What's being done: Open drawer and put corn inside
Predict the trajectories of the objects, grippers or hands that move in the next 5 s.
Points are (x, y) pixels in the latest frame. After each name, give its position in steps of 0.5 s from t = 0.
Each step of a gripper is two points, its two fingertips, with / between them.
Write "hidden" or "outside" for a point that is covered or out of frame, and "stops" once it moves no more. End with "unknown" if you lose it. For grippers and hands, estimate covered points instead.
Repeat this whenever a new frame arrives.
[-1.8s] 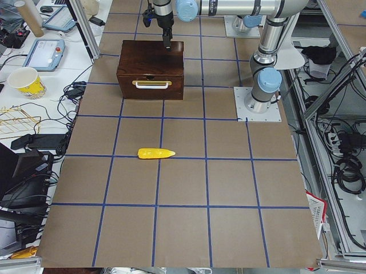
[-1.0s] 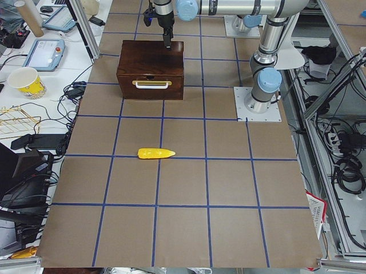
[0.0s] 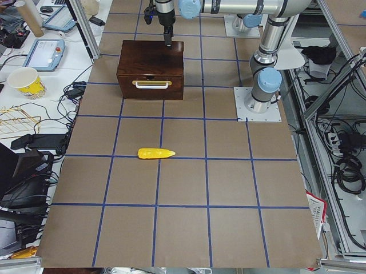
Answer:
robot's left gripper: (170, 49)/(171, 38) (168, 54)/(168, 41) (163, 65)/(163, 52) (158, 78)/(158, 64) (154, 93)/(155, 77) (151, 101)/(153, 85) (151, 102)/(152, 86) stops

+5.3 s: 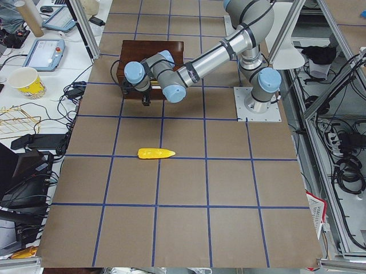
wooden drawer with white handle: (151, 83) (151, 83) (151, 83) (151, 84) (151, 85) (150, 86) (150, 87) (150, 89) (150, 90) stops
robot's left gripper: (149, 102)/(149, 87) (151, 103)/(151, 88) (149, 104)/(150, 88) (149, 105)/(150, 90) (149, 107)/(150, 91) (148, 108)/(149, 92) (147, 110)/(149, 94) (146, 114)/(148, 98) (145, 118)/(147, 102) (145, 121)/(147, 105) (145, 122)/(147, 106)

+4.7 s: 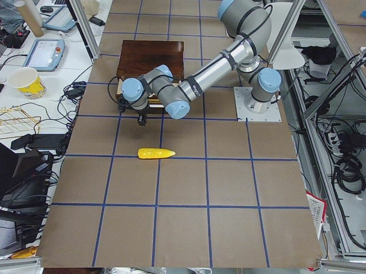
robot's left gripper: (145, 122)/(147, 106) (145, 123)/(147, 107) (145, 123)/(147, 107) (145, 125)/(147, 108) (148, 145)/(148, 128) (150, 154)/(150, 138) (152, 158)/(152, 142) (153, 161)/(153, 145) (152, 164)/(152, 149) (151, 159)/(151, 151) (148, 154)/(148, 149)

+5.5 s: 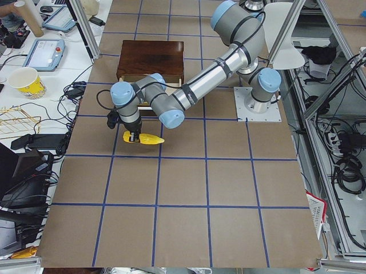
yellow corn cob: (143, 138) (137, 112) (137, 92) (143, 86) (147, 87) (147, 89) (147, 92) stops
robot's left gripper: (138, 142)/(139, 137) (131, 115)/(133, 111) (133, 92)/(135, 88) (140, 88)/(141, 84) (143, 90)/(144, 86) (145, 93)/(145, 89) (143, 96)/(144, 92) (144, 97)/(145, 90) (143, 97)/(144, 84) (142, 93)/(144, 79) (143, 81)/(146, 67)

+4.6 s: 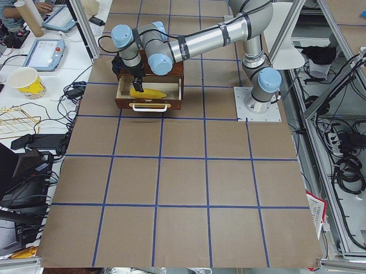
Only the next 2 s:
robot's left gripper: (142, 92)/(144, 78) (143, 78)/(147, 65) (148, 60)/(152, 47) (157, 54)/(159, 42) (163, 51)/(165, 39)

